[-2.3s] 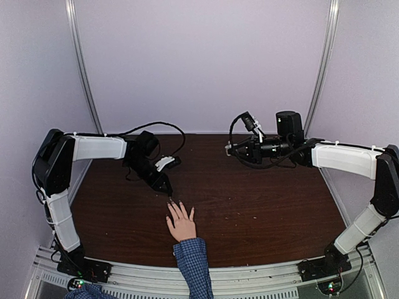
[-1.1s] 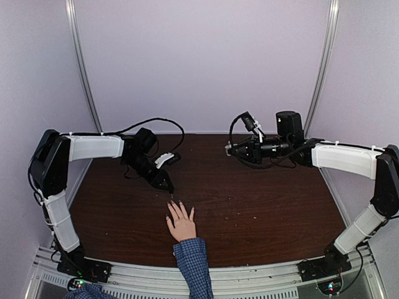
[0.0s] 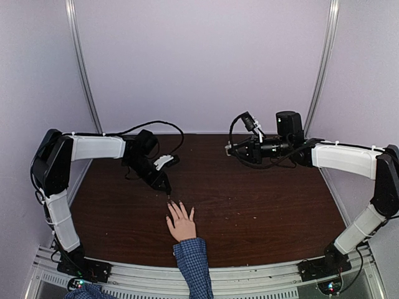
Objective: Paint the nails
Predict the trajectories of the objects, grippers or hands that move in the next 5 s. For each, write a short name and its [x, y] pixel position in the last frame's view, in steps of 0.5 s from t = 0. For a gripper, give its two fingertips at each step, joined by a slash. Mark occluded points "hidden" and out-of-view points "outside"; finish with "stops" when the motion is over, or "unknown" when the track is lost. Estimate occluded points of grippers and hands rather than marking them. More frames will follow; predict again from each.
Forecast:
nail polish brush with black cap: [168, 194] [167, 172] [174, 157] [186, 158] [199, 168] [204, 170] [205, 171] [205, 173] [205, 175] [205, 176] [206, 178]
glass nail polish bottle: [229, 149] [233, 143] [234, 145] [222, 171] [215, 182] [213, 184] [213, 185] stops
robot's left gripper: [168, 189]/[170, 190] [166, 168]/[167, 169] [169, 148]/[170, 150] [184, 150]/[184, 153] [197, 162]/[197, 166] [202, 163]/[202, 167] [203, 165]/[203, 169] [202, 167]/[202, 171] [203, 169]/[203, 173] stops
robot's right gripper: [229, 152]/[230, 150] [232, 146]/[233, 144] [235, 146]/[235, 143] [219, 178]/[219, 174] [213, 188]/[213, 183] [212, 191]/[212, 186] [211, 192]/[211, 187] stops

